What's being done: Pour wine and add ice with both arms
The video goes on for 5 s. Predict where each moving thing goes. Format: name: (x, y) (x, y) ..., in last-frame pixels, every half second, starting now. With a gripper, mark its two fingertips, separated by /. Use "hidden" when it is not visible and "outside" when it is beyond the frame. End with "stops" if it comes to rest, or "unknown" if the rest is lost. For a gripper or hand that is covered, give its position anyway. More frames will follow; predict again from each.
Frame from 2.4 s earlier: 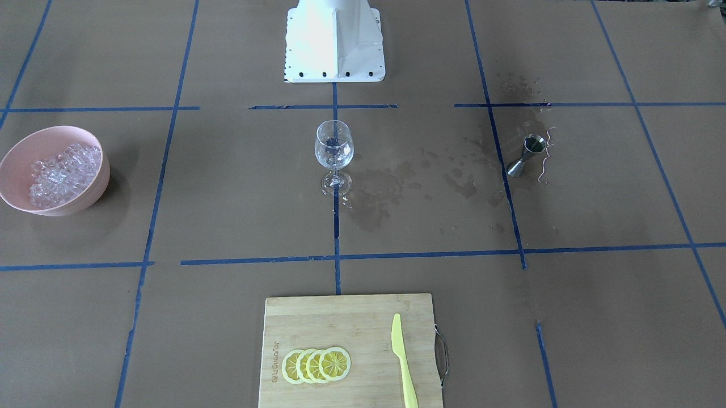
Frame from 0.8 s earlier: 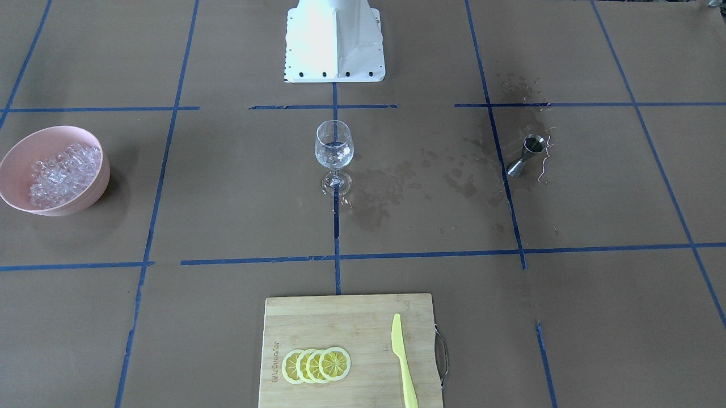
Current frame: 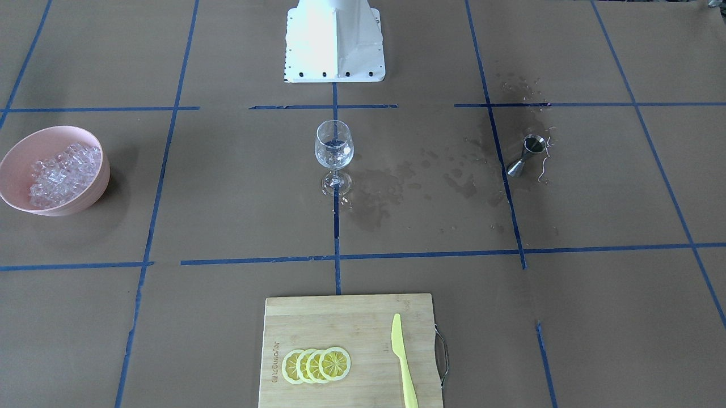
robot's left gripper: outside outside/(675, 150) (630, 177)/(585, 164) (571, 162)/(529, 154) (560, 155)/(520, 149) (556, 156)/(516, 151) (551, 159)/(514, 155) (540, 163)/(511, 160) (534, 165)/(513, 162) stops

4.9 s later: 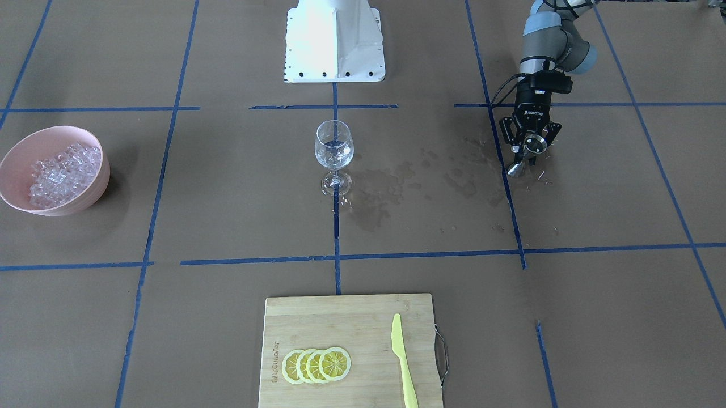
steel jigger: (528, 153) (531, 153) (531, 145) (530, 133) (496, 114) (445, 91) (412, 84) (398, 97) (385, 109) (376, 117) (370, 117)
robot's left gripper: (532, 165)/(518, 163) (532, 165)/(523, 164) (534, 160)/(525, 159) (533, 148)/(524, 146) (512, 128)/(502, 125) (446, 101)/(438, 96) (398, 97)/(392, 91) (391, 111)/(386, 104) (380, 124)/(374, 117) (375, 135)/(370, 128) (368, 132)/(362, 126)

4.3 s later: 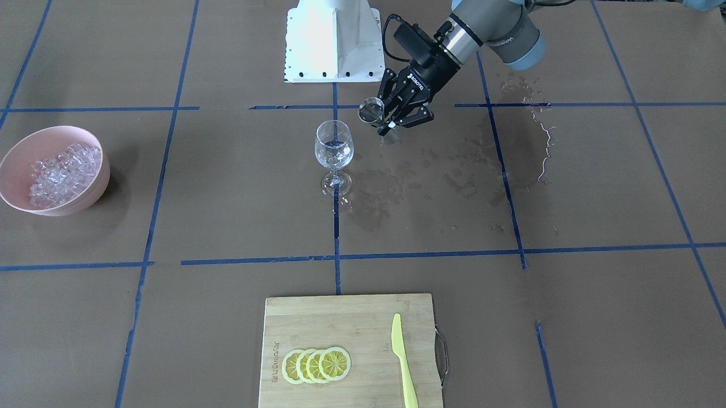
steel jigger: (378, 117) (373, 117) (367, 117) (362, 118) (362, 118) (363, 118) (364, 117) (366, 116) (365, 114) (362, 110) (360, 107)
robot's left gripper: (380, 134)/(374, 127) (370, 132)/(365, 125) (365, 132)/(359, 126) (369, 133)/(363, 127) (369, 132)/(364, 126) (369, 131)/(364, 125) (375, 131)/(370, 126) (376, 129)/(371, 123) (374, 125)/(369, 119) (371, 121)/(366, 116) (370, 116)/(365, 111)

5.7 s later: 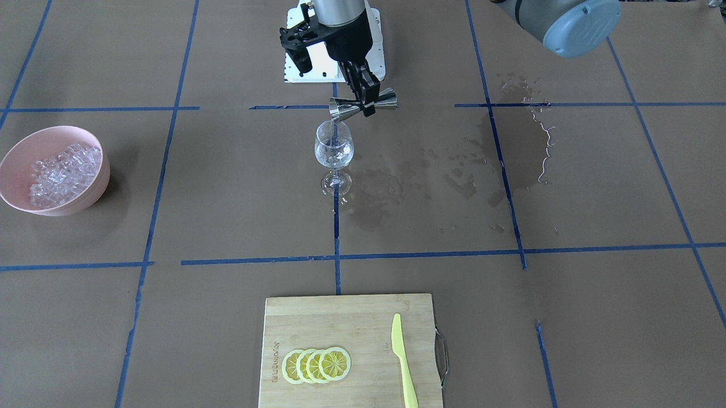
steel jigger: (361, 105) (361, 105) (376, 97) (393, 87) (421, 86) (467, 98) (514, 110) (539, 137) (553, 160) (540, 160) (537, 158)
robot's left gripper: (372, 115)/(367, 110) (371, 115)/(367, 110) (373, 110)/(368, 105) (386, 106)/(381, 101) (420, 94)/(412, 89) (450, 103)/(439, 99) (512, 125)/(499, 122) (556, 165)/(544, 163) (553, 175)/(543, 174) (538, 171)/(529, 170) (533, 168)/(524, 167)

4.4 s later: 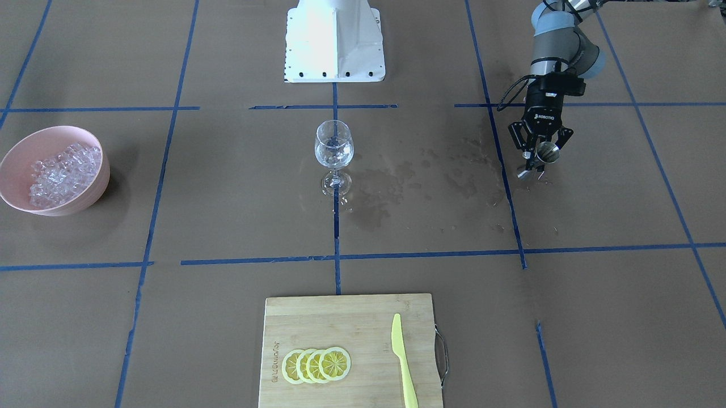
steel jigger: (540, 160) (537, 158) (534, 156) (531, 154) stops
robot's left gripper: (540, 172)/(530, 170) (533, 169)/(525, 168) (531, 166)/(522, 164) (531, 166)/(522, 164) (528, 164)/(519, 163) (529, 163)/(515, 161) (538, 161)/(512, 157) (560, 153)/(524, 145) (561, 143)/(526, 133) (567, 128)/(527, 116) (585, 136)/(539, 125)

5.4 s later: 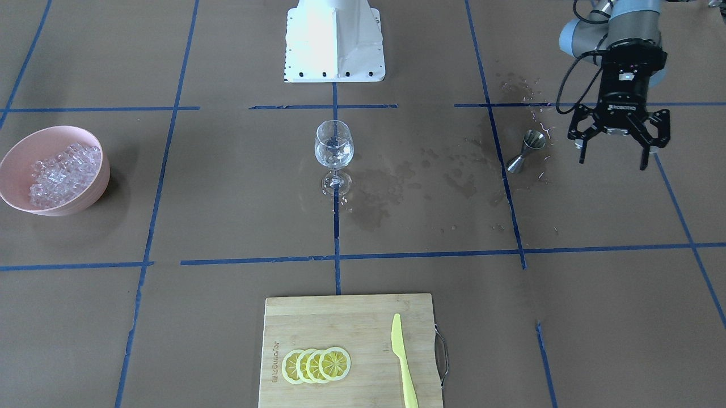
robot's left gripper: (639, 166)/(583, 161) outside/(713, 186) outside outside outside stops
robot's right gripper: outside outside outside outside outside outside (58, 153)/(11, 167) (75, 159)/(33, 171) (72, 171)/(36, 180) (74, 173)/(42, 181) (75, 174)/(45, 182)

